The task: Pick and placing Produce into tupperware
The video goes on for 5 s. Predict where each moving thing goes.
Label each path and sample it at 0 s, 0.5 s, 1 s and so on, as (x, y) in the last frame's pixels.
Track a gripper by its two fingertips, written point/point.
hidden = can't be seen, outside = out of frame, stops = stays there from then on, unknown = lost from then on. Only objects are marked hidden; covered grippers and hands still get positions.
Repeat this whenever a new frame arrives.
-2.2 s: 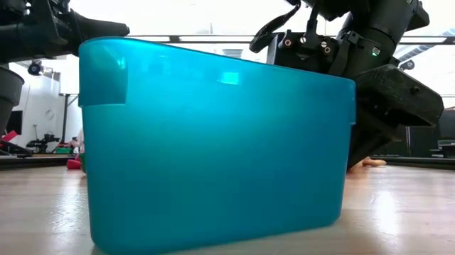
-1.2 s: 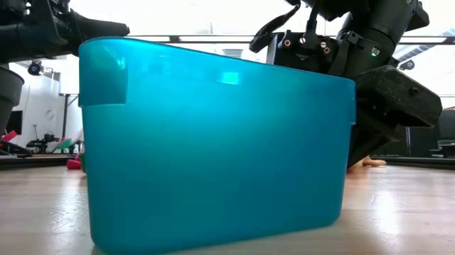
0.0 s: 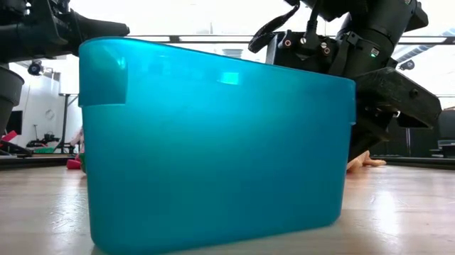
red toy apple: hidden hidden hidden hidden (296, 81) (289, 66) (267, 33) (238, 4) hidden hidden (171, 0)
robot's right gripper: (282, 158)/(268, 151) (280, 154)/(265, 147) (281, 140)/(264, 134) (284, 127)/(267, 122) (276, 83)/(261, 86) (276, 79)/(260, 82) (257, 46)/(241, 57) outside/(207, 6) outside outside outside/(156, 18)

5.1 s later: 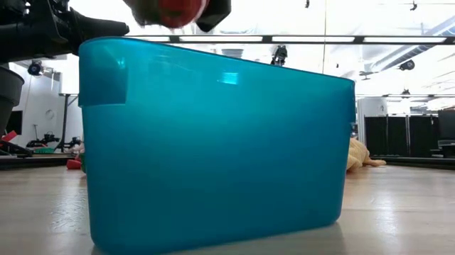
red toy apple: (171, 0) (169, 35) (175, 49) (181, 60) (188, 72) (177, 125) (167, 174) stops
robot's right gripper: outside/(156, 24) (181, 51)/(163, 72) (184, 65)/(167, 83) (194, 83)/(176, 97) (200, 80)/(179, 98) (196, 74)/(175, 96) (201, 55)/(180, 78) outside outside (230, 46)/(226, 44) (255, 34)/(239, 49)

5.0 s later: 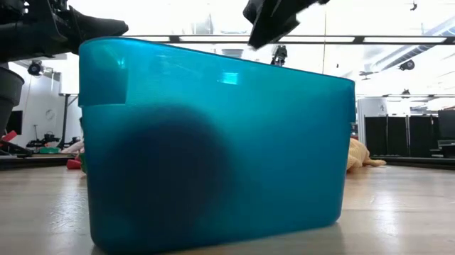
robot's left gripper: (122, 27)/(121, 25) (122, 27)/(121, 25) (122, 27)/(121, 25) (125, 37)/(124, 35) (126, 37)/(124, 36) stops
robot's right gripper: (261, 25)/(241, 45) (232, 59)/(230, 54) (225, 71)/(224, 73) (214, 69)/(214, 72) (216, 112)/(215, 111) (207, 120)/(202, 120) (209, 130)/(203, 130) (211, 138)/(205, 137) (214, 145)/(209, 144) stops

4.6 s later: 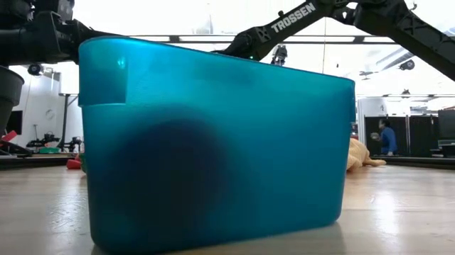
plush toy pineapple: hidden hidden hidden hidden hidden hidden hidden hidden hidden (291, 0) (280, 0)
robot's right gripper: (216, 148)/(211, 145) (215, 147)/(211, 145) (214, 147)/(211, 145) (218, 130)/(216, 129) (224, 96)/(223, 98) (242, 32)/(240, 39) outside outside outside outside/(269, 3) outside/(255, 13)

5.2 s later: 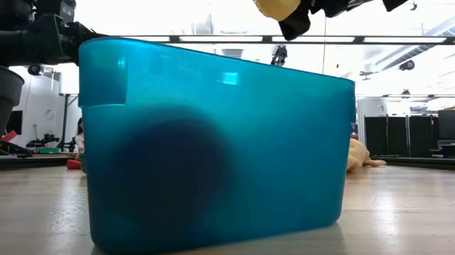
plush toy pineapple: (273, 0) (243, 30) (211, 14) (175, 42) (186, 76) (196, 104) (196, 108) (196, 110) (196, 112) hidden hidden
robot's right gripper: outside/(248, 14) (240, 35)/(229, 50) (214, 21)/(203, 39) (194, 49)/(185, 68) (196, 73)/(188, 91) (207, 79)/(198, 94) (204, 81)/(197, 96) (204, 80)/(197, 95) (200, 74)/(193, 92) (201, 71)/(192, 93) (239, 25)/(229, 42)

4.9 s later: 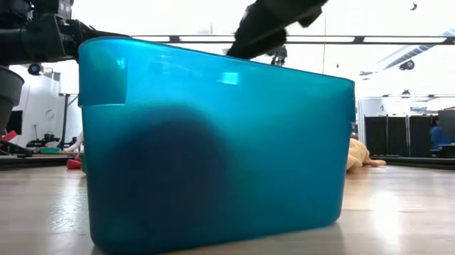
robot's left gripper: (127, 38)/(126, 38) (128, 39)/(127, 39) (128, 39)/(127, 39) (117, 9)/(118, 8) (128, 27)/(128, 25) (151, 24)/(153, 24) (159, 43)/(161, 44) (144, 69)/(146, 71) (140, 99)/(136, 98) (124, 131)/(117, 132) (132, 114)/(128, 111)
robot's right gripper: (227, 43)/(218, 58) (296, 22)/(286, 36) outside/(324, 11) outside outside outside stops

